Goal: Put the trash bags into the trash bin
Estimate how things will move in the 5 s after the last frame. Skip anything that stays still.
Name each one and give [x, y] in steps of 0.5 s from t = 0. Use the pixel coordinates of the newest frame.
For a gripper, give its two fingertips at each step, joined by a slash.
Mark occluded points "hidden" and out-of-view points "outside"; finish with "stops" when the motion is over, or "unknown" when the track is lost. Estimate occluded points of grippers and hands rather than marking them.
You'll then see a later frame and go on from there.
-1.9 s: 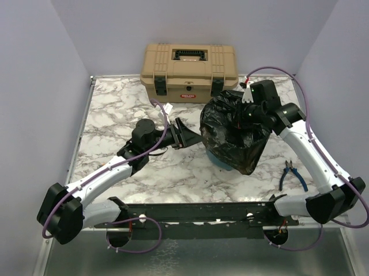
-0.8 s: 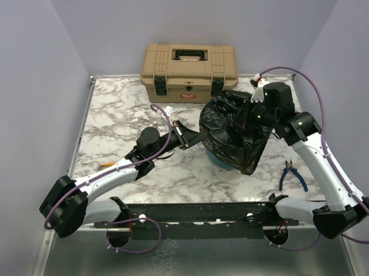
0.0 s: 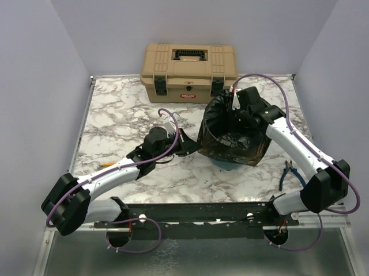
black trash bag: [236, 130] [238, 130] [237, 129] [236, 128] [235, 127] [235, 127] [235, 127] [233, 127] [222, 134] [218, 136] [215, 145]
blue trash bin: [235, 131] [236, 131] [237, 130] [238, 129] [237, 130] [236, 130] [236, 130] [235, 130] [224, 134] [221, 136] [219, 145]
robot's left gripper: [202, 146]/[202, 146] [202, 144]/[202, 144] [197, 148]/[197, 148] [195, 150]/[195, 150] [195, 150]/[195, 150] [196, 148]/[196, 148] [194, 149]/[196, 149] [180, 146]/[193, 147] [169, 119]/[187, 119] [184, 125]/[196, 127] [190, 126]/[194, 126]
robot's right gripper: [231, 129]/[231, 129] [232, 137]/[232, 137] [237, 134]/[238, 134] [236, 138]/[237, 137] [233, 112]/[245, 111] [255, 113]/[274, 115] [271, 114]/[284, 120] [264, 119]/[267, 120] [249, 116]/[251, 116] [240, 114]/[248, 117] [248, 115]/[256, 117]

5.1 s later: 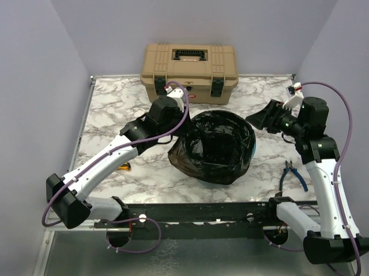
black trash bag: [214, 148] [204, 142] [195, 133] [194, 132] [195, 131] [196, 130] [201, 130] [201, 132] [202, 133] [203, 134] [204, 135]
blue trash bin: [219, 148] [209, 143] [201, 136] [201, 134] [201, 134] [201, 133] [201, 133] [201, 133] [201, 134] [202, 135] [204, 137]
robot's left gripper: [190, 126]/[194, 127] [184, 123]/[184, 123] [170, 119]/[170, 119] [169, 120]/[170, 120] [170, 120]/[170, 120] [170, 120]/[170, 120] [169, 120]/[170, 120] [170, 120]/[171, 120] [163, 120]/[182, 121] [174, 128]/[177, 128] [179, 127]/[180, 127]
robot's right gripper: [247, 118]/[255, 120] [245, 126]/[253, 128] [240, 130]/[246, 131] [228, 137]/[231, 137] [231, 136]/[233, 136] [234, 134]/[234, 134] [247, 135]/[247, 135] [239, 144]/[245, 147] [225, 110]/[225, 110] [196, 134]/[196, 134] [202, 134]/[202, 134]

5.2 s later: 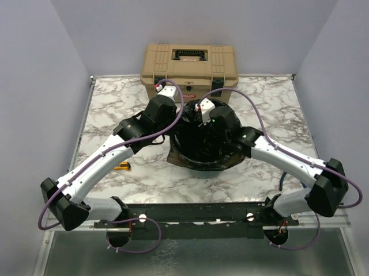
blue trash bin: [205, 137] [201, 135] [201, 135] [201, 135] [201, 135] [201, 135] [201, 135] [201, 135] hidden [199, 132] [199, 132]
robot's left gripper: [175, 124]/[176, 124] [169, 119]/[170, 119] [169, 120]/[169, 120] [170, 120]/[171, 120] [171, 120]/[171, 120] [159, 118]/[181, 120] [146, 130]/[168, 128] [161, 124]/[181, 123] [166, 124]/[182, 125] [163, 123]/[183, 124] [156, 125]/[178, 126]
robot's right gripper: [205, 130]/[205, 130] [215, 115]/[220, 113] [199, 128]/[208, 123] [186, 120]/[196, 114] [183, 102]/[195, 94] [243, 98]/[264, 99] [257, 142]/[274, 148] [239, 151]/[251, 155] [223, 154]/[232, 157] [218, 155]/[229, 158] [238, 132]/[253, 135]

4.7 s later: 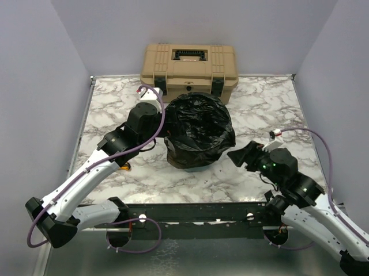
black trash bag: [199, 131] [199, 131] [201, 131] [203, 135] [204, 136] [203, 136] [203, 137] [202, 138] [200, 139] [198, 135] [197, 133]
blue trash bin: [199, 132] [199, 132] [200, 132] [203, 137] [203, 137] [203, 137] [203, 138] [202, 139] [201, 139] [199, 137] [199, 135]
robot's left gripper: [160, 122]/[181, 123] [156, 128]/[177, 128] [169, 132]/[179, 132] [178, 119]/[180, 120] [176, 117]/[178, 118] [173, 116]/[179, 118] [174, 119]/[177, 120] [174, 120]/[176, 121] [174, 121]/[175, 122] [169, 121]/[170, 121] [168, 120]/[169, 120]
robot's right gripper: [228, 152]/[240, 155] [238, 99]/[253, 101] [213, 94]/[222, 93] [221, 112]/[226, 111] [234, 103]/[245, 102] [235, 108]/[239, 107] [233, 117]/[233, 117] [233, 127]/[233, 127] [242, 119]/[251, 122] [242, 128]/[248, 132] [231, 133]/[234, 136]

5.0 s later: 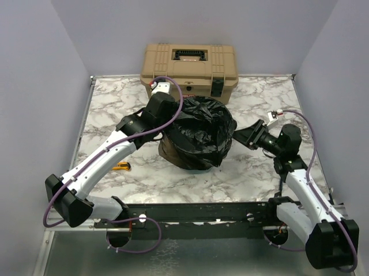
robot's left gripper: [168, 119]/[169, 120] [163, 118]/[164, 118] [155, 119]/[167, 120] [162, 100]/[179, 105] [206, 120]/[214, 129] [193, 131]/[198, 137] [177, 129]/[182, 132] [176, 124]/[186, 130] [167, 106]/[188, 113] [149, 124]/[160, 125] [155, 133]/[159, 133]
robot's right gripper: [230, 133]/[233, 136] [220, 140]/[225, 142] [239, 122]/[248, 124] [223, 107]/[230, 107] [218, 107]/[227, 106] [216, 111]/[222, 110] [218, 111]/[222, 111] [215, 107]/[224, 107] [222, 99]/[234, 99] [223, 105]/[233, 105] [223, 106]/[233, 105]

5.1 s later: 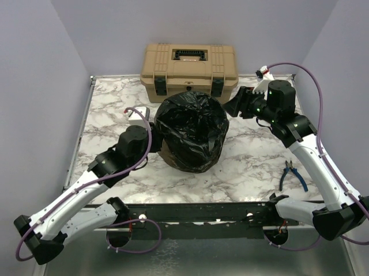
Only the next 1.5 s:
robot's left gripper: [159, 135]/[163, 135] [162, 141]/[166, 141] [141, 146]/[162, 144] [118, 131]/[141, 126]
robot's right gripper: [223, 106]/[233, 105] [221, 108]/[231, 108] [233, 100]/[250, 102] [252, 100]/[273, 107]

